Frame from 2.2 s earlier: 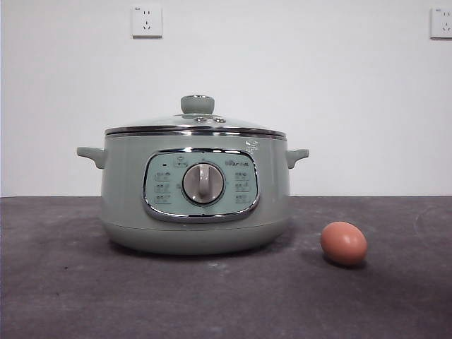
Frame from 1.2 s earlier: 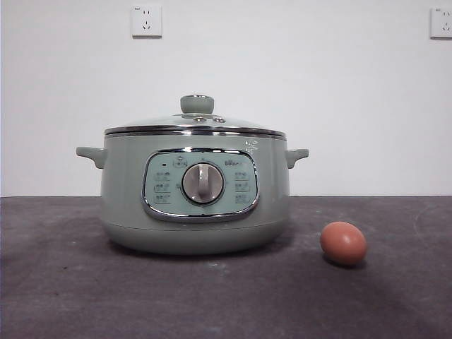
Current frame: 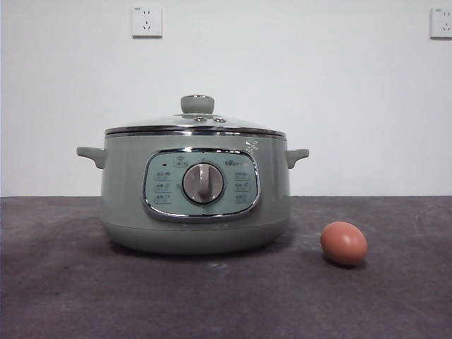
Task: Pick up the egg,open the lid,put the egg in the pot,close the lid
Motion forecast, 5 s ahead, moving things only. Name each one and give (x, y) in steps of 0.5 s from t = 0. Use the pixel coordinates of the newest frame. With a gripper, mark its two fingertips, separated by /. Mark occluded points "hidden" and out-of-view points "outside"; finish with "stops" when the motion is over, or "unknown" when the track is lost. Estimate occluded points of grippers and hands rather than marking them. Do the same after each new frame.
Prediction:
brown egg: (344, 244) (344, 244) (344, 244) (344, 244) (356, 207) (395, 56) hidden hidden hidden hidden hidden
glass pot lid with knob: (196, 119) (196, 119) (196, 119) (196, 119) (196, 119) (196, 119) (196, 119) (196, 119) (196, 119) (176, 77) hidden
left gripper: outside outside outside outside outside (21, 28)/(50, 0) (143, 74)/(188, 55) (174, 110)/(218, 102) (181, 113)/(214, 109) (160, 60)/(196, 56) outside
right gripper: outside (385, 72)/(449, 116) (320, 199)/(388, 211) (316, 246)/(374, 248) (335, 210)/(377, 208) (373, 54)/(418, 59) outside outside outside outside outside

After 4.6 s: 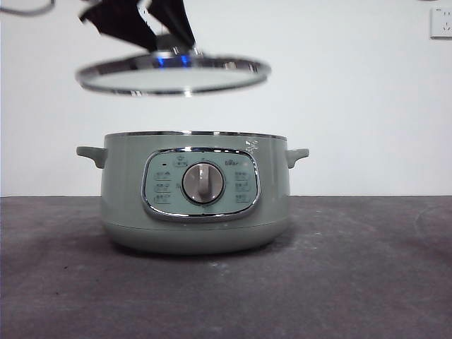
glass pot lid with knob: (173, 69) hidden hidden hidden (104, 10) (160, 57) (191, 111) (197, 117) stops
left gripper: (156, 52)/(193, 47) outside outside outside outside (142, 37)/(183, 31) (178, 98)/(209, 93) (185, 108)/(216, 104) (186, 111)/(216, 107) (185, 111)/(215, 107) (182, 112)/(214, 108)
right gripper: outside outside (190, 147)/(220, 149) (203, 149)/(239, 152) (249, 30)/(292, 33) outside outside outside outside outside outside

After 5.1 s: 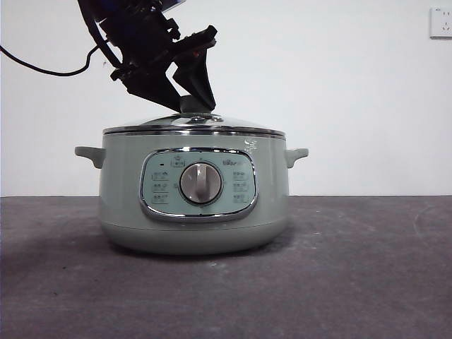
left gripper: (182, 112)/(213, 109) (181, 112)/(213, 108) (157, 82)/(202, 68) outside outside outside outside outside outside outside outside

